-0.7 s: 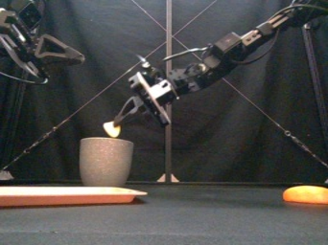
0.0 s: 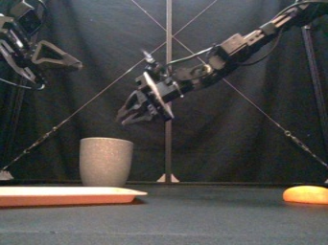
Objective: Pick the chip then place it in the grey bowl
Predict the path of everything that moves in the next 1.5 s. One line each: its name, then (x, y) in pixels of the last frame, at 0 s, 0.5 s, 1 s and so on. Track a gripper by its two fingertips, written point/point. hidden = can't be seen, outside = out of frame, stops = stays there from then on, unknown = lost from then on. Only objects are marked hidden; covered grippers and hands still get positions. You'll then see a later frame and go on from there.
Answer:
left gripper: (82, 65)/(81, 68) (81, 67)/(80, 69) (79, 72)/(78, 74) (78, 75)/(77, 77)
right gripper: (117, 120)/(123, 124) (175, 80)/(176, 88) (224, 68)/(221, 78) (244, 59)/(238, 69)

